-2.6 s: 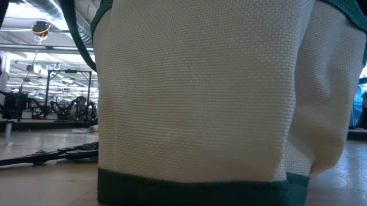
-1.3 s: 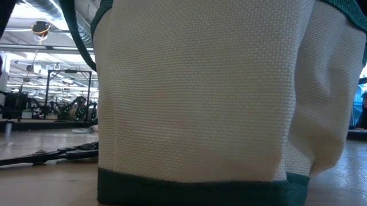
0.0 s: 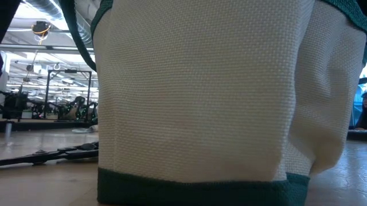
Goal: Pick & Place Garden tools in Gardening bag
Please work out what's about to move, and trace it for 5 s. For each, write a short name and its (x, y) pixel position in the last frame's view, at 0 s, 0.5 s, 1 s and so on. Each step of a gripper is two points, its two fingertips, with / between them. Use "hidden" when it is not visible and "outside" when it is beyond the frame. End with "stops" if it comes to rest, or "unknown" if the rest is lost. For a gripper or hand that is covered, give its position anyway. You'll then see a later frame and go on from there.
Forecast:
cream canvas gardening bag with green trim: (225, 89) (225, 89) (225, 89) (225, 89) (225, 89) (225, 89) (225, 89) (225, 89) (225, 89) (222, 89) (211, 90)

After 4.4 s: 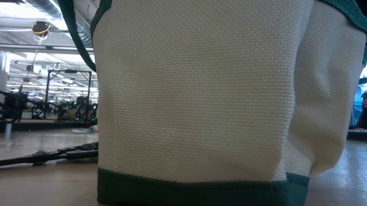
cream canvas gardening bag with green trim: (224, 89) (213, 90) (208, 90) (213, 90) (213, 90) (216, 90) (221, 92) (222, 92) (231, 90) stops
left gripper: outside (129, 37)/(146, 31) (127, 48)/(144, 42) (134, 57)/(151, 51) (133, 59)/(150, 54) (135, 60)/(152, 54) (126, 74)/(143, 69) (123, 77)/(140, 72) (129, 51)/(146, 46) outside outside

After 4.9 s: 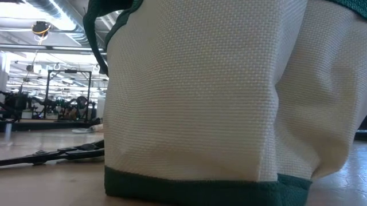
cream canvas gardening bag with green trim: (231, 90) (231, 90) (231, 90) (231, 90) (231, 90) (231, 90) (231, 90) (231, 90) (231, 90) (182, 88) (147, 87)
left gripper: outside outside outside outside outside outside (146, 31)/(163, 23) (126, 60)/(146, 49) (136, 72)/(156, 63) outside outside

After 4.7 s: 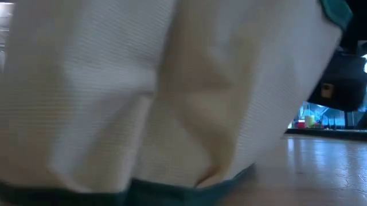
cream canvas gardening bag with green trim: (150, 87) (145, 86) (140, 85) (135, 85) (128, 85) (118, 85) (118, 85) (110, 83) (98, 81) stops
right gripper: (252, 83)/(267, 92) (244, 80)/(258, 89) (235, 77)/(249, 86) (227, 74)/(241, 83) (228, 72)/(242, 81) (229, 69)/(244, 77) (220, 60)/(235, 68) (208, 52)/(222, 60) (199, 49)/(213, 55) (201, 50)/(216, 59) (204, 60)/(218, 69)

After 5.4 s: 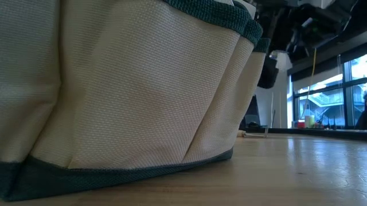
cream canvas gardening bag with green trim: (100, 82) (100, 82) (100, 82) (100, 82) (100, 82) (121, 85) (137, 87) stops
right gripper: (204, 72)/(218, 80) (204, 77)/(218, 86) (204, 80)/(218, 89) (202, 80)/(216, 89) (202, 80)/(217, 89) (209, 80)/(223, 89) (212, 80)/(227, 89) stops

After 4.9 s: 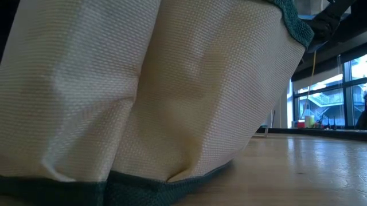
cream canvas gardening bag with green trim: (139, 87) (139, 87) (150, 88) (204, 87) (235, 86) stops
black garden shears: hidden hidden hidden (64, 149) (64, 149) (64, 149) (64, 149) (69, 146) (75, 143) hidden hidden
left gripper: outside outside (75, 123)/(106, 114) (90, 133)/(122, 126) (102, 129)/(134, 123) (103, 123)/(133, 117) (101, 134)/(128, 129) (100, 144)/(119, 141) (103, 142)/(116, 140) outside outside

